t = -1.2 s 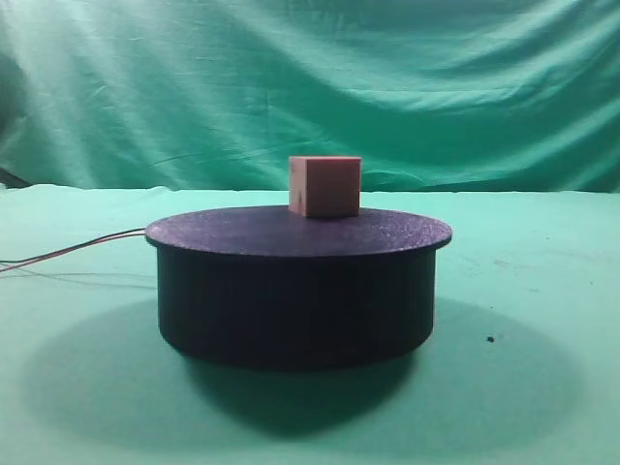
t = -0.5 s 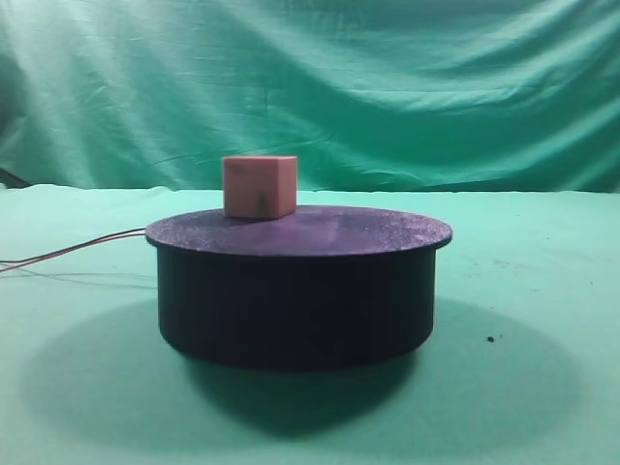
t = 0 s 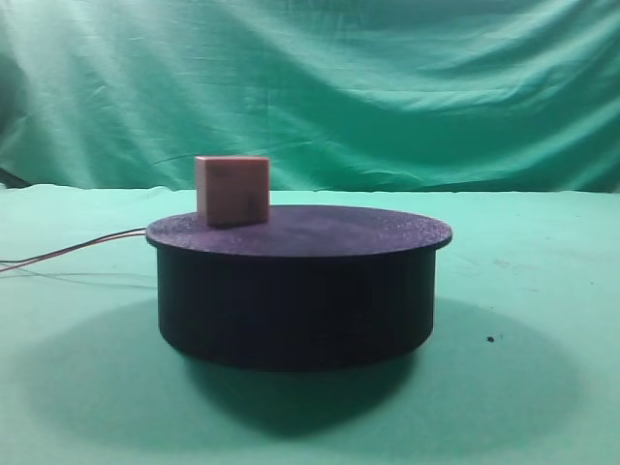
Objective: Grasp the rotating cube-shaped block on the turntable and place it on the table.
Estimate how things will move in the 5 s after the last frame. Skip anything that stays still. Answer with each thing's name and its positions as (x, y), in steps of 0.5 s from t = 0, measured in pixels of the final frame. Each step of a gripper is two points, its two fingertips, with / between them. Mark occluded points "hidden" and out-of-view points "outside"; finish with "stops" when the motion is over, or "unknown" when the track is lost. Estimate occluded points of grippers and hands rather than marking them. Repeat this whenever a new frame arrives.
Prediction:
reddish-brown cube block: (232, 191) (226, 195) (259, 200) (310, 201) (358, 198) (372, 178) (487, 153) (574, 198) (577, 280) stops
black two-finger gripper: outside outside outside (541, 68)/(618, 107) (411, 82)/(534, 130) (327, 132)/(428, 152) (453, 151)/(522, 147) (532, 133)/(612, 135) (521, 115)/(612, 127) outside outside

